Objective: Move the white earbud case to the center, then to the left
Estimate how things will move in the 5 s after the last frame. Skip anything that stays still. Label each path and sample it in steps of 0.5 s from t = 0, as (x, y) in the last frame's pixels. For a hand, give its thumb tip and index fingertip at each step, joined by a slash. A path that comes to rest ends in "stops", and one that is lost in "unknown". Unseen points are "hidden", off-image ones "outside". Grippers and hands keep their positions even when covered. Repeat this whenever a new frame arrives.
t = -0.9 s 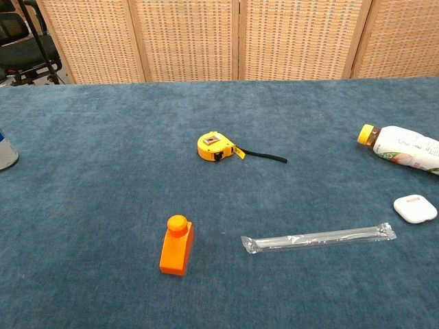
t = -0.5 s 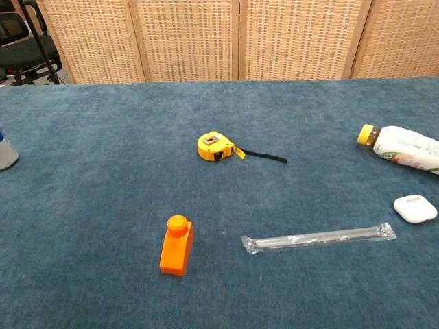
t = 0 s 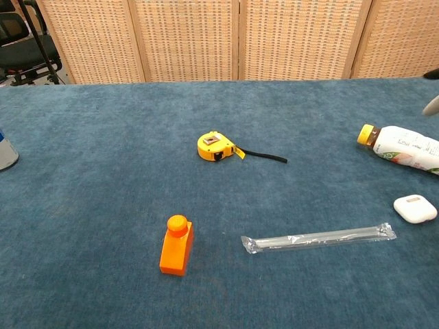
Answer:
white earbud case: (415, 209) (415, 209) (414, 209) (401, 202) (339, 170) (254, 158) (193, 184) (186, 184) stops
right robot hand: (438, 168)/(425, 113) (438, 202)/(399, 160) (436, 219)/(402, 184) (415, 213)/(390, 189) (352, 182)/(330, 157) (263, 169)/(250, 141) (219, 183)/(199, 127) (287, 109)/(247, 28) outside outside outside
left robot hand: outside outside outside outside outside outside outside outside outside (64, 139)/(101, 52) (137, 176)/(165, 122)

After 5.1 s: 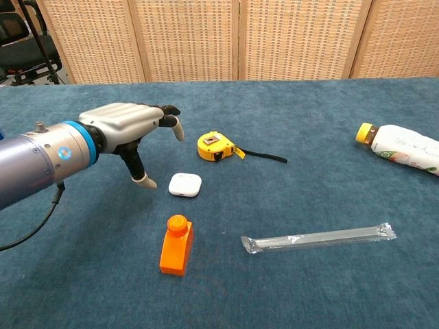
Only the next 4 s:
white earbud case: (185, 184) (185, 184) (182, 188) (155, 167) (78, 149) (37, 150) (37, 152) (43, 151) (43, 151)
left robot hand: (155, 186)/(181, 139) (162, 197)/(188, 153) (168, 200)/(185, 172) (143, 179)/(159, 155) (67, 160)/(82, 140) (26, 160)/(41, 141) (25, 159)/(44, 130) (23, 135)/(45, 85) (14, 108)/(30, 44)

